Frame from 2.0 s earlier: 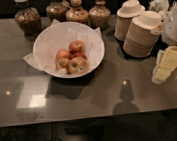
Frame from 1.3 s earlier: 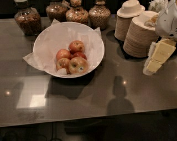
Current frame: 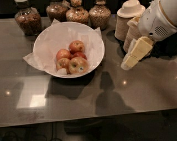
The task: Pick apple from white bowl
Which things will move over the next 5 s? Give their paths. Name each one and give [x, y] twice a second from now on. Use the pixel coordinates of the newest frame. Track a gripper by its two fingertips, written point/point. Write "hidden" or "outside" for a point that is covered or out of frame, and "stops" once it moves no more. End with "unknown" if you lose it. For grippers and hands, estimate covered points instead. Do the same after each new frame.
robot gripper with yellow fingers: [124, 67]/[128, 24] [111, 63]/[117, 25] [102, 60]/[108, 28] [96, 60]/[102, 31] [95, 64]/[98, 31] [88, 64]/[93, 35] [84, 64]/[89, 38] [81, 67]/[87, 42] [77, 69]/[82, 48] [73, 68]/[78, 51] [72, 67]/[77, 52]

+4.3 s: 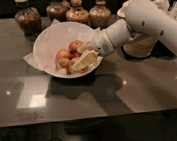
robot gripper with yellow fingers: [74, 68]/[78, 51] [73, 67]/[77, 52] [79, 70]/[82, 56] [85, 70]/[93, 47] [85, 68]/[93, 43] [83, 67]/[91, 44] [81, 66]/[89, 47] [80, 67]/[89, 51] [79, 69]/[88, 53] [79, 69]/[87, 56] [79, 68]/[87, 56]

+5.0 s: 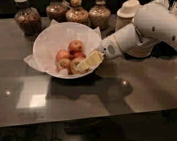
large yellow-red apple with sticker: [80, 66] [80, 66] [79, 66] [79, 66] [79, 64] [81, 61] [79, 63] [75, 67] stops
red streaked apple: [76, 47] [75, 47] [75, 46] [76, 43] [76, 44] [76, 47] [78, 51] [79, 52] stops
dark red apple: [79, 59] [78, 59] [77, 58] [75, 57] [76, 57] [79, 61] [81, 64] stops
robot gripper with yellow fingers: [79, 68]/[87, 56] [75, 69]/[84, 57] [74, 67]/[82, 58] [75, 66]/[81, 58] [76, 62]/[81, 55] [79, 56]/[82, 50] [81, 51]/[83, 47] [82, 50]/[83, 47] [83, 51]/[85, 44] [85, 54]/[89, 41] [80, 55]/[85, 43]

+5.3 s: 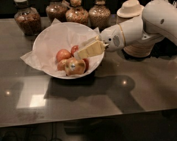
large yellow-red apple with sticker: [75, 67] [75, 67] [75, 67] [75, 67] [75, 67] [75, 67] [75, 67] [74, 68] [74, 68] [75, 63] [77, 49]
robot gripper with yellow fingers: [76, 56]/[79, 47] [71, 62]/[75, 51] [68, 71]/[74, 55] [67, 72]/[72, 56] [66, 73]/[71, 56] [64, 72]/[69, 58] [64, 69]/[69, 58] [64, 71]/[67, 61] [64, 71]/[67, 61] [65, 64]/[68, 54] [69, 49]/[73, 39]

